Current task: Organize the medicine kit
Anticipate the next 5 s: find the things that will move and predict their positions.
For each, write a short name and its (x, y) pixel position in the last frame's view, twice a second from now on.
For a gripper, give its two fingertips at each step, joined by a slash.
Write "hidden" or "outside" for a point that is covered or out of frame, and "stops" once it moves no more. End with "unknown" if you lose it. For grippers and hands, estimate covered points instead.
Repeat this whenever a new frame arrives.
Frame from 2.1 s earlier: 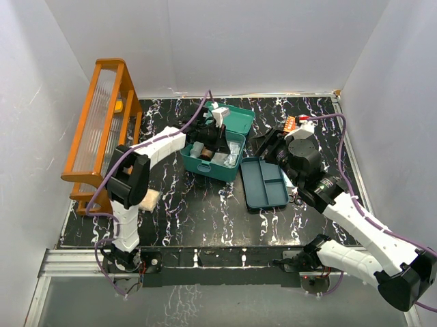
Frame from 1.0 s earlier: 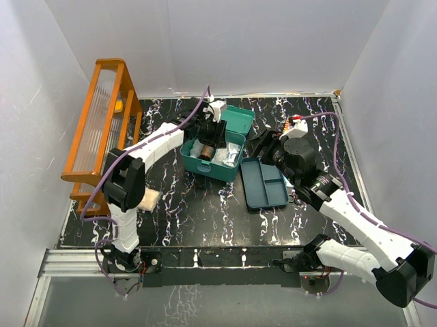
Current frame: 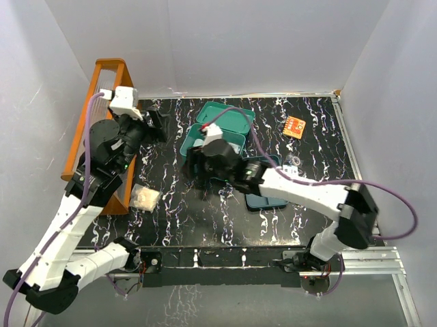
clear bag of cream gloves: (145, 198) (145, 198) (144, 198) (156, 200) (173, 195) (189, 182) (195, 169) (193, 168) (193, 165) (208, 154) (222, 143)
robot's left gripper: (146, 111)/(168, 114) (111, 97)/(137, 97) (117, 99)/(145, 99) (117, 99)/(144, 99) (134, 121)/(158, 118) (156, 165)/(178, 159) (177, 163)/(195, 157) (189, 162)/(196, 159) (192, 161)/(194, 160) (210, 144)/(212, 144) (225, 139)/(227, 139)
robot's right gripper: (181, 170)/(196, 166) (151, 196)/(164, 189) (146, 195)/(157, 188) (156, 195)/(159, 193) (183, 197)/(186, 196) (199, 183)/(202, 183) (204, 168)/(207, 169) (201, 166)/(204, 167) (200, 166)/(210, 167) (220, 153)/(229, 153) (238, 147)/(248, 149)

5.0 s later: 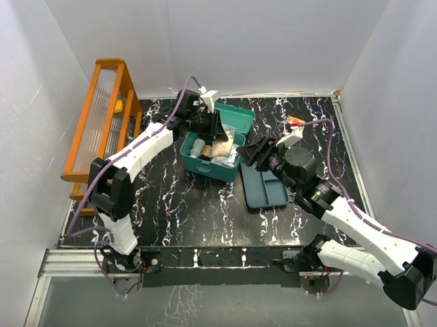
clear bag of cream gloves: (223, 142) (227, 152) (227, 154) (225, 155) stops
robot's left gripper: (225, 139)/(228, 139) (230, 148)/(233, 148) (229, 149)/(234, 149) (221, 141)/(233, 142) (214, 129)/(229, 132) (213, 153)/(218, 154) (221, 157)/(225, 157) (222, 151)/(229, 152) (222, 153)/(229, 154) (218, 139)/(230, 142) (193, 140)/(208, 143)
robot's right gripper: (238, 148)/(249, 149) (238, 149)/(249, 151) (238, 149)/(249, 151) (239, 148)/(249, 151) (239, 148)/(249, 151) (239, 150)/(249, 153) (239, 150)/(249, 153) (239, 150)/(249, 153) (239, 150)/(250, 153) (248, 153)/(260, 156) (261, 158)/(274, 162)

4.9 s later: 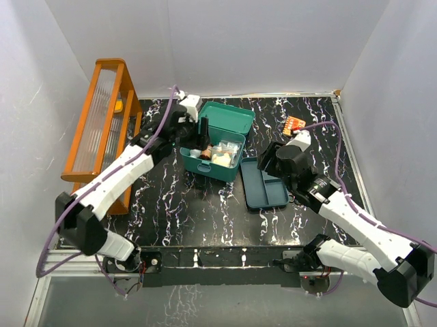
robot's left gripper: (196, 138)/(211, 141) (176, 157)/(194, 159) (176, 167)/(194, 172) stops
robot's right gripper: (259, 156)/(272, 160) (262, 174)/(276, 178) (258, 188)/(270, 190) (261, 193)/(265, 193) (255, 194)/(259, 195) (265, 173)/(276, 176) (289, 174)/(299, 177) (285, 175)/(295, 178) (283, 175)/(292, 177) (284, 174)/(294, 176) (287, 176)/(292, 177)

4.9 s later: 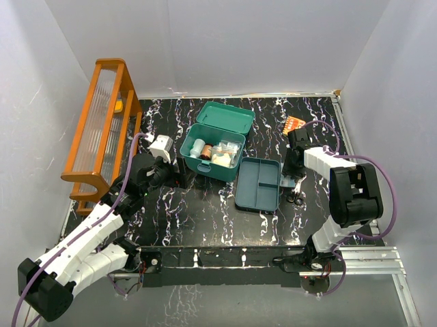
blue and white wipe packet: (288, 176) (287, 173) (283, 164) (270, 181) (267, 193) (268, 195) stops
robot's right gripper: (286, 176)/(292, 177) (288, 175)/(290, 176) (286, 163)/(288, 164) (271, 180)/(273, 180) (270, 194)/(272, 195) (269, 197)/(273, 198) (269, 189)/(273, 190) (267, 189)/(271, 190) (267, 195)/(272, 196) (267, 182)/(273, 184) (294, 156)/(303, 161)

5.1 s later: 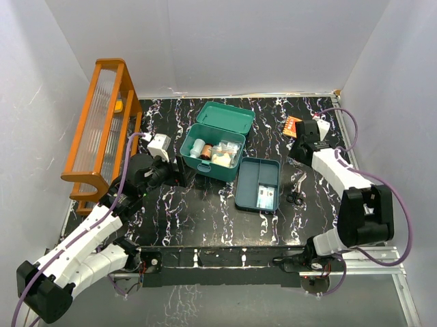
tape roll in clear bag: (295, 160) (295, 160) (295, 160) (294, 159) (289, 157) (277, 162) (270, 171) stops
robot's right gripper: (296, 156)/(305, 160) (295, 156)/(305, 159) (293, 159)/(304, 162) (294, 159)/(301, 162) (292, 155)/(298, 157) (272, 162)/(279, 164) (267, 172)/(273, 174) (267, 172)/(274, 174) (266, 171)/(277, 174) (279, 163)/(291, 167) (300, 177)/(312, 184)

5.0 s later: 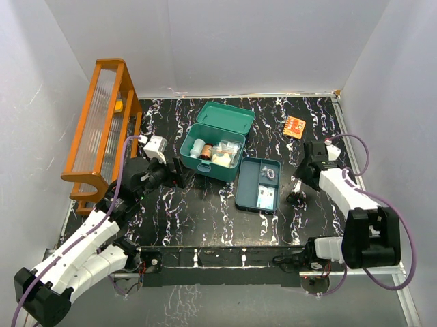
small black-handled scissors: (296, 191) (296, 191) (296, 191) (295, 191) (294, 191) (293, 191) (291, 191) (288, 191) stops
robot's left gripper: (177, 165)/(195, 169) (176, 165)/(194, 169) (176, 165)/(194, 170) (176, 165)/(194, 170) (183, 166)/(200, 173) (195, 171)/(209, 180) (203, 171)/(214, 183) (205, 167)/(216, 178) (215, 173)/(227, 181) (226, 183)/(239, 192) (226, 181)/(240, 191)
robot's right gripper: (300, 177)/(312, 185) (298, 180)/(308, 185) (300, 176)/(307, 180) (299, 175)/(301, 176) (297, 170)/(299, 171) (294, 178)/(300, 181) (291, 184)/(297, 186) (289, 184)/(293, 185) (289, 184)/(294, 186) (287, 187)/(294, 190) (287, 184)/(290, 185)

